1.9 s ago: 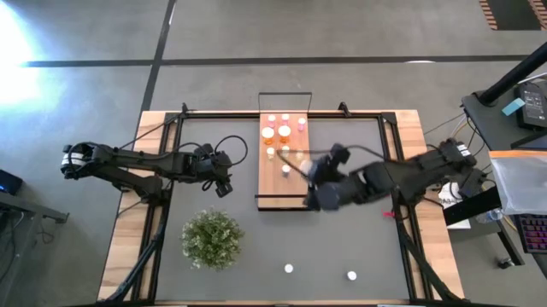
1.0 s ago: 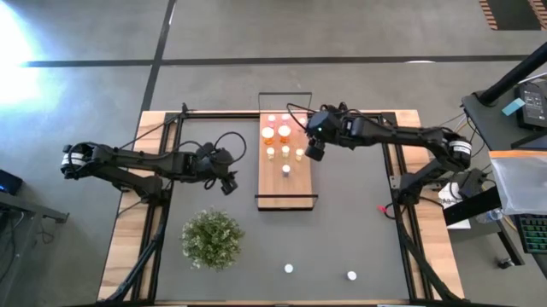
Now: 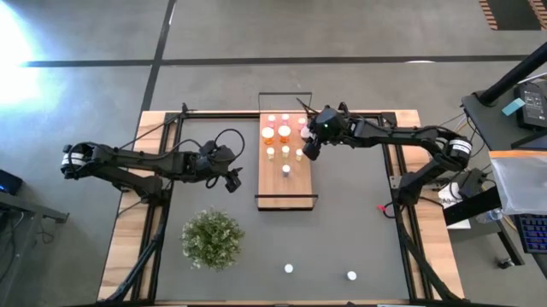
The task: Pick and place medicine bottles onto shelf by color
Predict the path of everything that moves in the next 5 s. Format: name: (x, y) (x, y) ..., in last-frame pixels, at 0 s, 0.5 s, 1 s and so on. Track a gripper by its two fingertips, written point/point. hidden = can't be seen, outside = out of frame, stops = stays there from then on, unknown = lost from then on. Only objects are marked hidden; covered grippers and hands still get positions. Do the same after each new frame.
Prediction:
robot's right gripper: (303, 138)/(308, 130) (298, 139)/(303, 131) (297, 139)/(302, 131) (296, 138)/(302, 130) (298, 139)/(303, 132) (297, 141)/(304, 131) (299, 133)/(306, 122) (321, 158)/(328, 147) (336, 201)/(345, 190) (349, 240)/(361, 231) (349, 272)/(360, 263)

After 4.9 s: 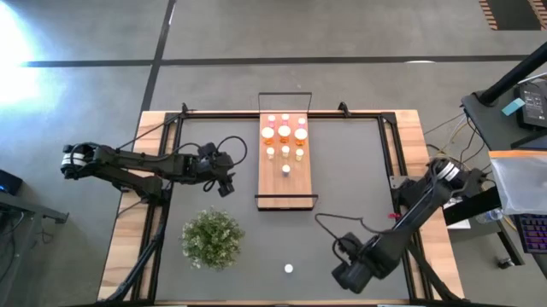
robot's right gripper: (349, 270)/(360, 260) (347, 279)/(357, 270) (347, 279)/(357, 271) (352, 280)/(356, 275) (356, 264)/(361, 259) (350, 216)/(353, 210) (343, 188)/(347, 182) (324, 169)/(327, 163) (310, 169)/(312, 163) (305, 172)/(307, 166) (302, 173)/(303, 167)

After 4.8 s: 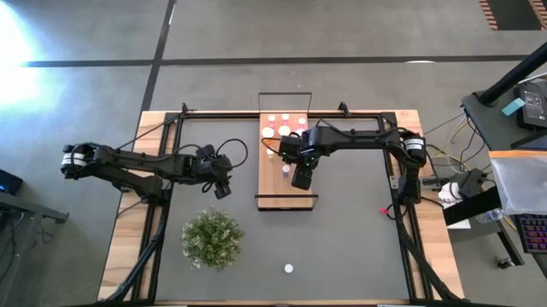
robot's left gripper: (227, 164)/(231, 174) (227, 164)/(231, 174) (226, 164)/(231, 174) (227, 162)/(232, 173) (235, 146)/(241, 157) (260, 207)/(256, 223) (281, 233)/(276, 248) (292, 246)/(288, 260) (294, 257)/(291, 272) stops
robot's right gripper: (302, 173)/(304, 167) (299, 173)/(300, 167) (298, 174)/(301, 167) (306, 161)/(309, 150) (322, 158)/(328, 146) (333, 171)/(339, 160) (331, 177)/(337, 166) stops

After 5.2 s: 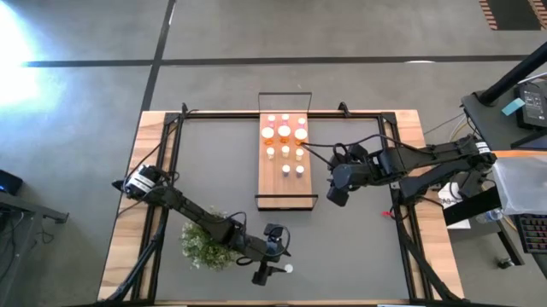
gray bottle with white cap: (289, 269) (289, 269) (289, 269) (289, 269) (289, 269) (290, 271) (284, 254) (262, 179) (257, 155) (262, 162) (267, 170)
robot's left gripper: (291, 258)/(287, 272) (293, 259)/(288, 273) (294, 265)/(290, 279) (293, 265)/(289, 279) (293, 266)/(289, 278) (293, 268)/(291, 275) (289, 250)/(287, 258) (261, 170)/(263, 177) (255, 143)/(258, 149) (263, 159)/(264, 165) (272, 166)/(273, 171)

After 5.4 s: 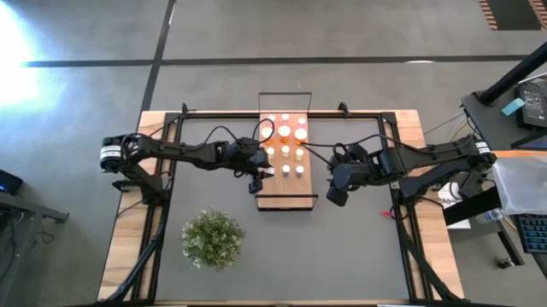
robot's left gripper: (273, 168)/(273, 174) (273, 169)/(274, 175) (273, 168)/(274, 176) (259, 149)/(260, 162) (223, 153)/(224, 166) (220, 158)/(222, 172) (220, 159)/(222, 173) (222, 161)/(225, 174) (224, 163)/(226, 176) (226, 165)/(227, 178) (227, 168)/(229, 181)

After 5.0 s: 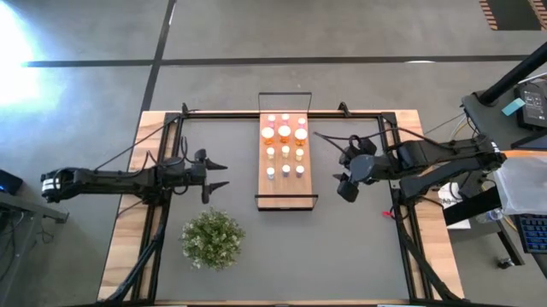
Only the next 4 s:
robot's left gripper: (227, 168)/(229, 181) (226, 158)/(228, 170) (221, 155)/(222, 168) (218, 154)/(219, 167) (219, 158)/(220, 172) (220, 158)/(221, 172) (222, 159)/(223, 173) (226, 162)/(227, 175) (229, 166)/(230, 179)
robot's right gripper: (334, 176)/(339, 164) (342, 174)/(347, 162) (351, 179)/(356, 168) (359, 174)/(363, 164) (361, 173)/(365, 163) (362, 173)/(366, 162) (366, 157)/(370, 151) (351, 156)/(357, 149) (349, 159)/(355, 153)

